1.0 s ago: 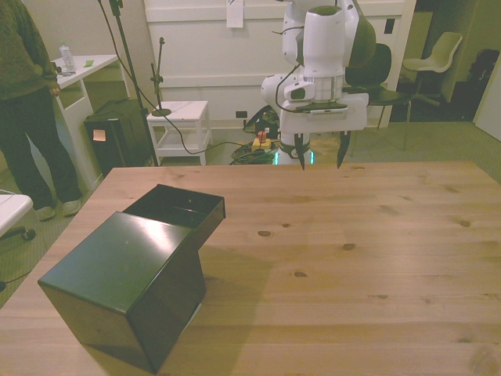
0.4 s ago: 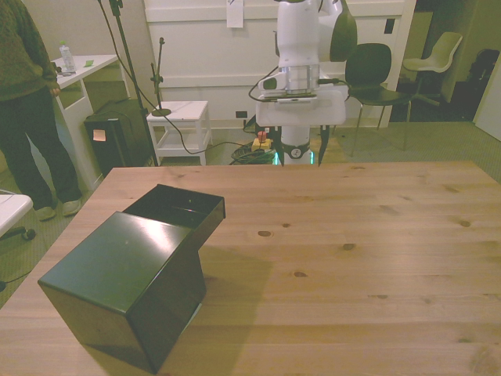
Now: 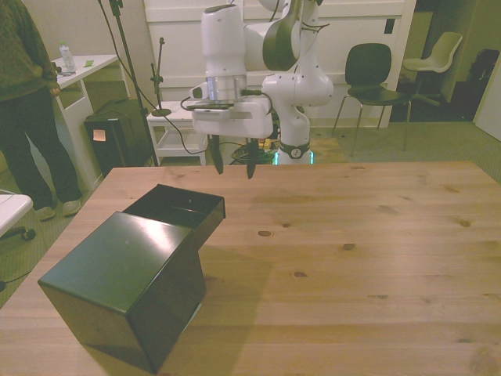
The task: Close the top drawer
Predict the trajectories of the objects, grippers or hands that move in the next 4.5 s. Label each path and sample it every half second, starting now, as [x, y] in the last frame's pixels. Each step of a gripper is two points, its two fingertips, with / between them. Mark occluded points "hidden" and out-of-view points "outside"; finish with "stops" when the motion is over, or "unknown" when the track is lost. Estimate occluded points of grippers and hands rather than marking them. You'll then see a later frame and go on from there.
black top drawer: [165, 223] [165, 223] [165, 223] [165, 223] [163, 225] [160, 228] [156, 231] [144, 242] [133, 255] [126, 263]
gripper: [228, 169]/[256, 173] [182, 177]/[204, 185] [166, 181]/[189, 190] [162, 188]/[186, 198] [167, 195]/[184, 201] [174, 202]/[178, 203] [172, 202]/[172, 202] [156, 208]/[156, 208] [148, 214]/[148, 214] [139, 217]/[139, 217]

